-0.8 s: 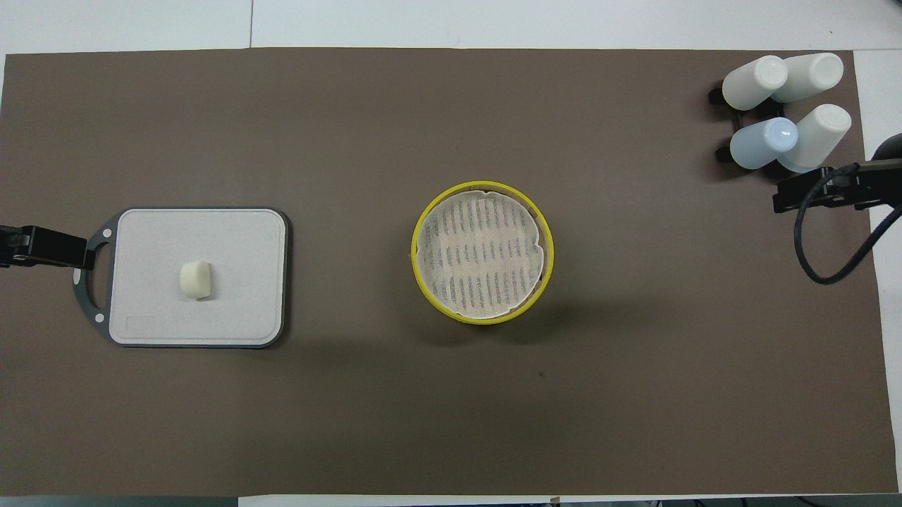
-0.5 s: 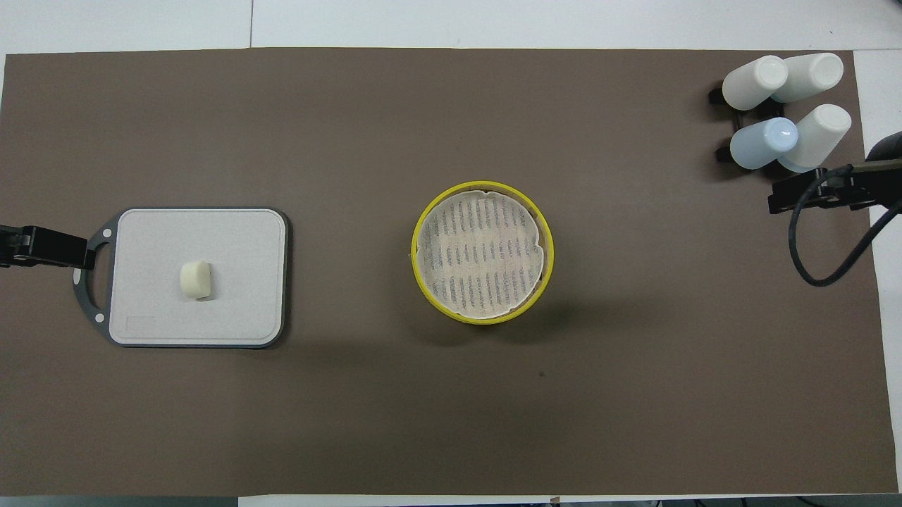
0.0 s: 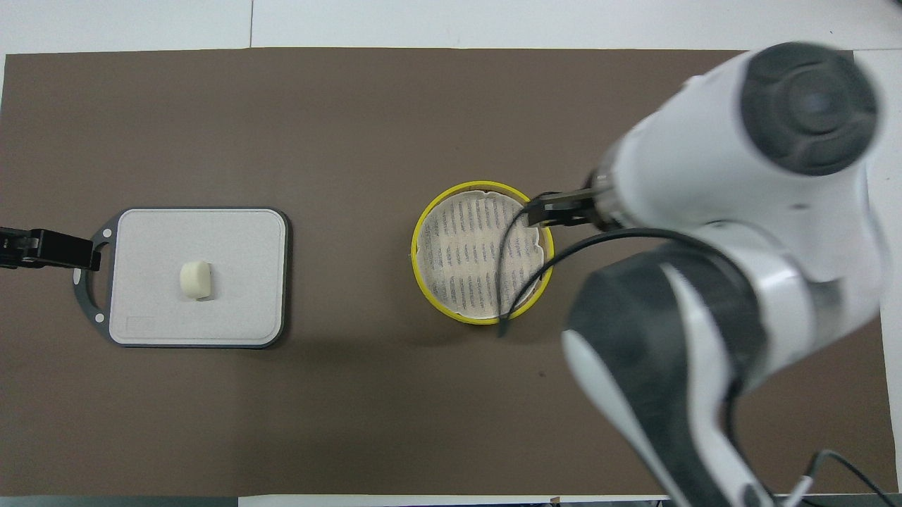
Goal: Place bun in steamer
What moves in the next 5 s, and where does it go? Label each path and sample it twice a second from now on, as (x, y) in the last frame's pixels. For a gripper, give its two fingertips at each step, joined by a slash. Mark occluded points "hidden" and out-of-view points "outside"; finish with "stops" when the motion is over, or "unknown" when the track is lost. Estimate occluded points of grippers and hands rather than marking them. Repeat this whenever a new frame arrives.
small white bun: (196, 280) (196, 280) (196, 280) (196, 280) (193, 278) (229, 253) (258, 234) hidden hidden hidden hidden
round yellow-rimmed steamer lid: (482, 252) (482, 252) (482, 252) (482, 252) (482, 252) (567, 235) (674, 216) (774, 202) (774, 201) (752, 205) (597, 239)
robot's left gripper: (91, 260)/(15, 260) (188, 291)/(133, 292) (210, 283)/(159, 285) (204, 278)/(176, 279) (199, 276)/(182, 277) (173, 243)/(154, 246) (328, 228)/(309, 235) (459, 258)/(442, 264) (482, 267)/(464, 272) (487, 256)/(440, 272) (308, 219)/(248, 238)
robot's right gripper: (609, 211)/(538, 218) (451, 232)/(394, 239) (448, 251)/(393, 258) (441, 262)/(387, 271) (425, 267)/(407, 270) (433, 260)/(428, 261) (615, 230)/(609, 231) (704, 227)/(699, 229) (697, 230)/(691, 232) (692, 227)/(686, 229) (522, 236)/(516, 237)

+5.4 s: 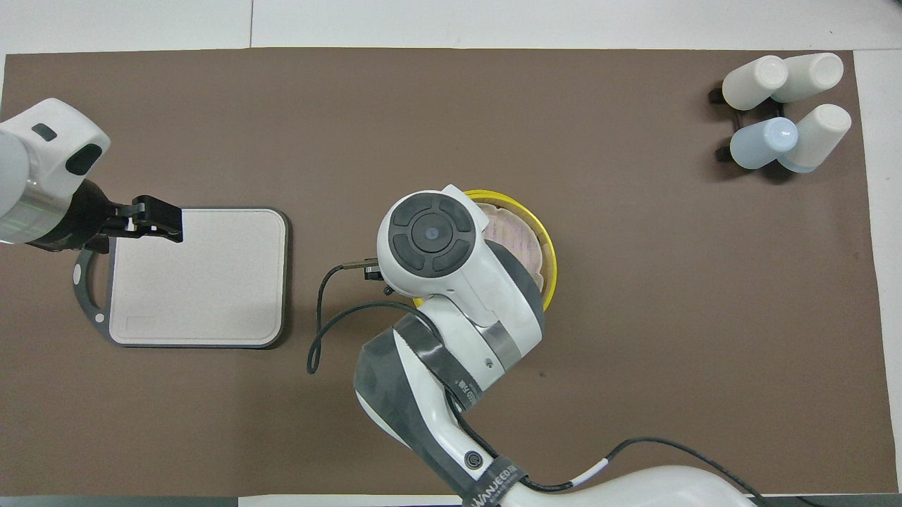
robot's left gripper: (175, 232)/(107, 244) (136, 246)/(59, 253) (130, 249)/(51, 255) (123, 247)/(44, 252) stops
robot's right gripper: (416, 271)/(411, 271) (418, 261)/(413, 261) (417, 257)/(412, 258) (418, 251)/(413, 251) (418, 247)/(411, 247) (433, 236)/(389, 237) (573, 231)/(506, 223) (803, 258)/(723, 255) (793, 235)/(715, 238) (797, 239)/(721, 241) (817, 240)/(741, 239)

